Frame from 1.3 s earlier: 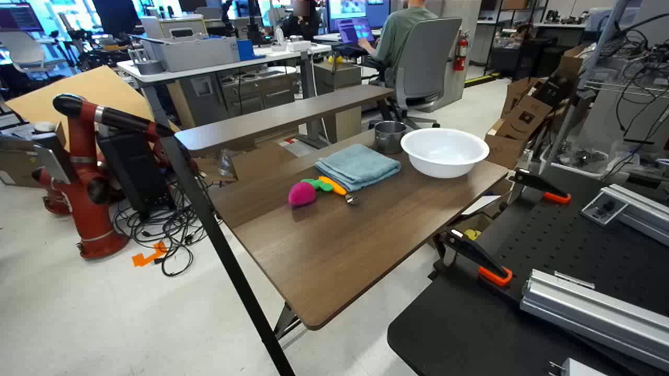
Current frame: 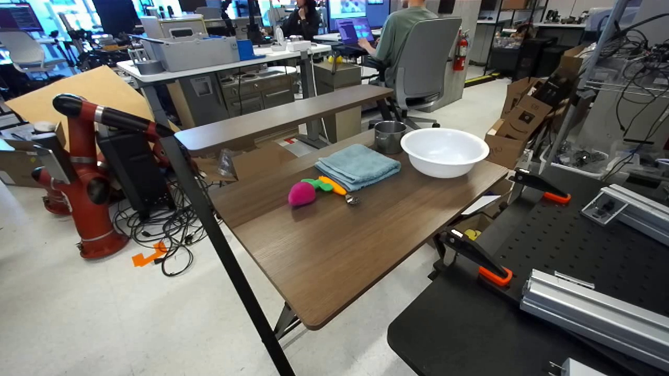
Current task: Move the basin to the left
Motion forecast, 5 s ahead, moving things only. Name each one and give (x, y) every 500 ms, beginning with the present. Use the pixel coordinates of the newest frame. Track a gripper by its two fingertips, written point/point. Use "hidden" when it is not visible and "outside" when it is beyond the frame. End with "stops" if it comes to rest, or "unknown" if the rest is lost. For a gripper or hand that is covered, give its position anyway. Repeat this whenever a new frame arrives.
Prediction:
white plastic basin: (444, 153) (444, 153) (444, 153) (444, 153) (444, 153) (444, 153) (444, 153) (441, 152) (439, 148) (433, 138) (418, 136)
gripper: (445, 14)/(420, 1) (464, 57)/(441, 53) (488, 73)/(469, 70) (492, 96)/(478, 96) (492, 110)/(479, 111) (480, 128)/(466, 128) (467, 144)/(455, 143) (460, 145)/(456, 145) (458, 141)/(457, 141) (451, 133)/(450, 132) (434, 126)/(433, 126)

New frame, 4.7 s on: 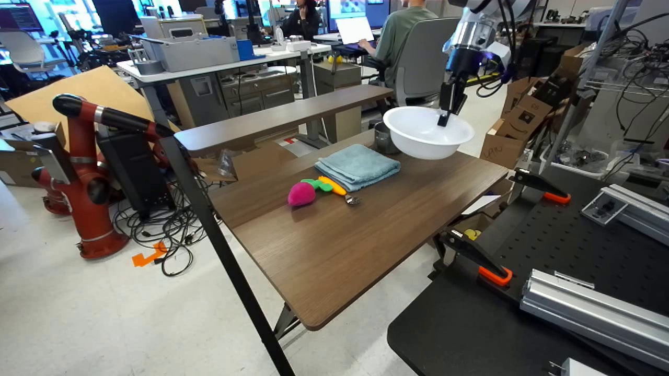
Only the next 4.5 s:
white plastic basin: (428, 132) (410, 139) (393, 160) (374, 185) (351, 209) (346, 224) stops
gripper: (444, 127)/(443, 127) (423, 131)/(422, 131) (404, 149)/(404, 149) (389, 168)/(389, 169) (370, 188)/(369, 189) (369, 201)/(367, 202) (373, 195)/(362, 203) (375, 174)/(358, 183) (381, 154)/(365, 162) (381, 155)/(365, 163)

